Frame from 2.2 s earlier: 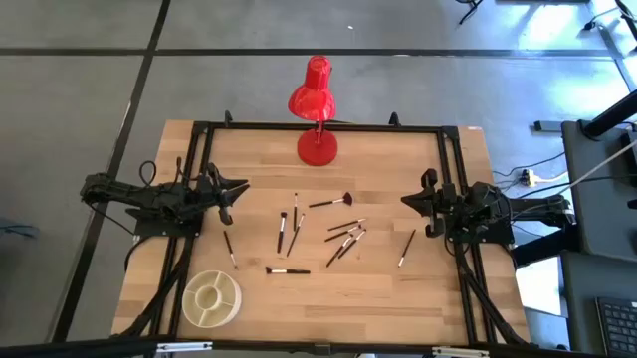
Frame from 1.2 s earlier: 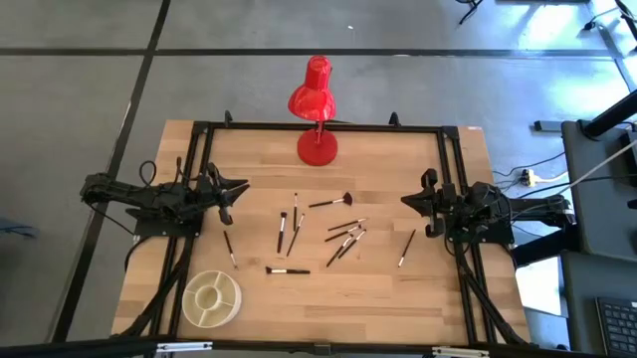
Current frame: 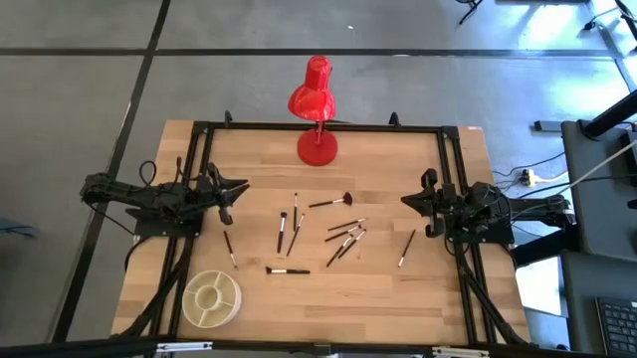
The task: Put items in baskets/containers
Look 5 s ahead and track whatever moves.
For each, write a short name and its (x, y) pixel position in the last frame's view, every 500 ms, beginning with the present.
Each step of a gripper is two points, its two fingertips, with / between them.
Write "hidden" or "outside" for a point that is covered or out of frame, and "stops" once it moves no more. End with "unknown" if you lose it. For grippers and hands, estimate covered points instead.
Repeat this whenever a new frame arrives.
round cream divided organizer: (212, 298) (212, 298) (212, 298) (212, 298) (212, 298) (212, 298) (212, 298) (212, 298) (212, 295) (204, 298) (198, 302)
robot's left gripper: (248, 182)/(250, 185) (248, 181)/(249, 185) (245, 174)/(247, 177) (256, 171)/(258, 174) (259, 199)/(260, 204) (249, 245)/(246, 250) (237, 258)/(233, 261) (233, 261)/(229, 264) (236, 256)/(236, 257) (251, 235)/(250, 236) (252, 228)/(252, 229)
robot's right gripper: (401, 200)/(401, 199) (402, 199)/(402, 198) (405, 186)/(405, 185) (403, 161)/(404, 160) (402, 159)/(405, 158) (397, 166)/(400, 165) (397, 164)/(400, 162) stops

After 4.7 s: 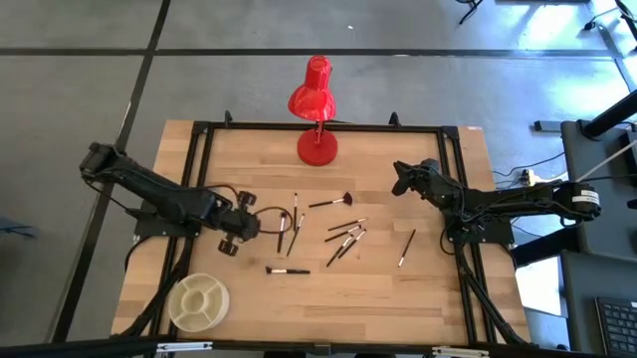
thin makeup brush: hidden (228, 253) (222, 263) (223, 268) (217, 280) (216, 284) (213, 288) (210, 292) (210, 294) (211, 295) (215, 297)
robot's left gripper: (254, 224)/(254, 226) (237, 251)/(237, 252) (232, 255)/(233, 256) (234, 260)/(234, 261) (222, 276)/(221, 278) (222, 278)/(222, 279) (219, 282)/(219, 284) (216, 285)/(216, 287) (214, 288)/(214, 290) (215, 289)/(215, 291) (203, 296)/(203, 303)
robot's right gripper: (394, 162)/(397, 161) (397, 156)/(400, 155) (390, 161)/(392, 160) (379, 188)/(380, 187) (379, 195)/(380, 193) (381, 191)/(382, 189) stops

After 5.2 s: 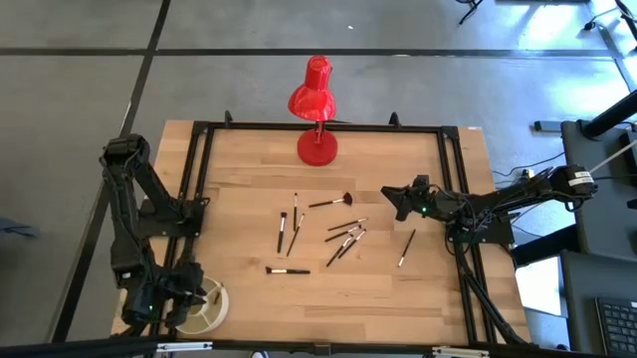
thin makeup brush: (216, 297) (215, 299) (215, 299) (229, 284) (241, 275) stops
thick flat makeup brush: (282, 232) (282, 232) (282, 232) (282, 232) (282, 232) (282, 232) (282, 232) (282, 232) (282, 232) (262, 242) (245, 257)
round cream divided organizer: (198, 302) (198, 302) (198, 302) (212, 287) (225, 279) stops
robot's left gripper: (205, 295)/(204, 302) (202, 297)/(199, 305) (199, 290)/(196, 297) (215, 277)/(214, 278) (237, 266)/(237, 267) (240, 265)/(238, 275) (276, 196)/(285, 204) (279, 209)/(288, 215) (282, 212)/(285, 214) (260, 204)/(260, 205) (251, 237)/(251, 238)
robot's right gripper: (381, 190)/(382, 188) (383, 182)/(384, 181) (383, 179)/(385, 177) (383, 178)/(385, 176) (380, 177)/(382, 175) (379, 175)/(381, 174) (385, 161)/(387, 160) (387, 157)/(389, 156) (384, 159)/(385, 158) stops

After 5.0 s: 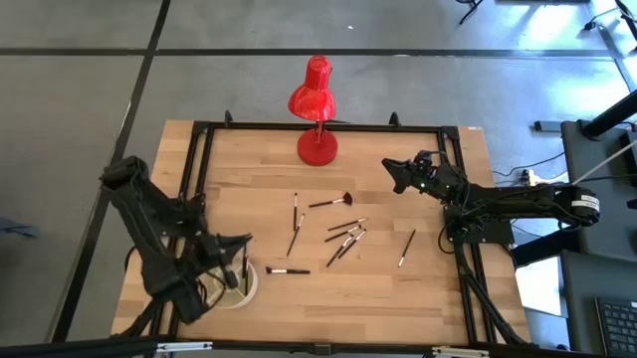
thick flat makeup brush: (245, 257) (245, 266) (245, 271) hidden (245, 274) (245, 274) (245, 274) (244, 274) (244, 273) hidden hidden
angled makeup brush: (288, 271) (288, 271) (288, 271) (288, 271) hidden hidden hidden hidden (299, 266) (299, 258) (291, 263)
robot's left gripper: (251, 237)/(251, 238) (253, 249)/(254, 249) (245, 247)/(250, 254) (275, 256)/(278, 267) (277, 262)/(275, 271) (274, 268)/(273, 275) (268, 268)/(267, 274) (276, 255)/(275, 256) (286, 246)/(285, 247) (282, 243)/(282, 244) (268, 261)/(267, 261)
robot's right gripper: (382, 161)/(384, 159) (382, 161)/(383, 159) (382, 161)/(383, 159) (383, 159)/(384, 158) (382, 160)/(383, 159) (383, 158)/(384, 157) (383, 158)/(385, 156) (384, 157)/(385, 155) (384, 157)/(385, 155) (384, 157)/(385, 155) (374, 185)/(372, 183)

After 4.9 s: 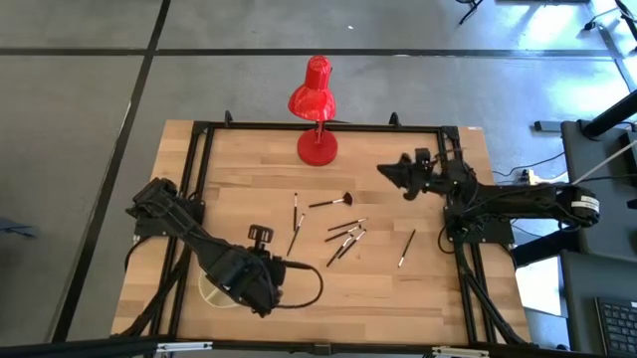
angled makeup brush: (288, 264) (305, 263) (315, 244) (318, 237) (315, 232) (315, 233) (317, 240) (324, 237) (333, 225) (342, 213) (345, 212)
robot's left gripper: (266, 261)/(266, 262) (294, 237)/(293, 237) (310, 221)/(310, 221) (311, 221)/(310, 221) (308, 227)/(304, 230) (291, 239)/(297, 252) (289, 236)/(300, 249) (303, 244)/(310, 257) (299, 230)/(305, 242) (308, 226)/(313, 237) (324, 213)/(327, 223)
robot's right gripper: (378, 170)/(377, 167) (351, 228)/(350, 225) (331, 247)/(328, 241) (317, 255)/(314, 248) (314, 249)/(313, 246) (312, 235)/(313, 231) (314, 245)/(314, 241) (314, 245)/(314, 242) (325, 228)/(325, 225) (342, 215)/(343, 213) (343, 224)/(343, 221)

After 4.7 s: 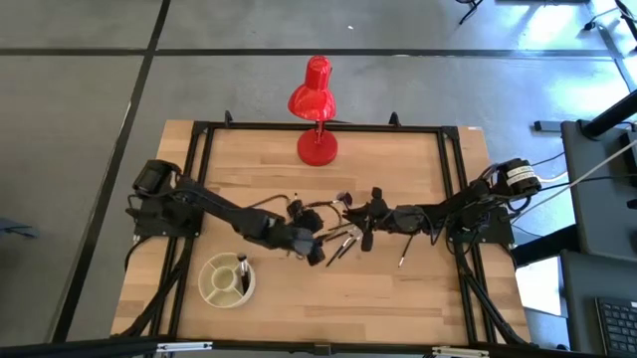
angled makeup brush: (345, 209) (345, 215) (344, 219) (343, 224) (341, 228) (317, 238) (260, 270) (253, 272) (247, 281) (245, 278) (243, 276)
robot's left gripper: (325, 222)/(331, 233) (323, 213)/(325, 226) (336, 212)/(340, 230) (338, 210)/(340, 219) (339, 221)/(339, 221) (316, 229)/(316, 229) (255, 266)/(255, 266) (254, 264)/(254, 264) (244, 276)/(244, 277) (245, 268)/(245, 269) (258, 243)/(260, 251)
robot's right gripper: (342, 217)/(343, 214) (342, 225)/(343, 222) (339, 228)/(339, 225) (339, 229)/(339, 226) (339, 237)/(339, 228) (340, 234)/(341, 221) (340, 230)/(342, 217) (341, 217)/(344, 210) (344, 216)/(344, 216) stops

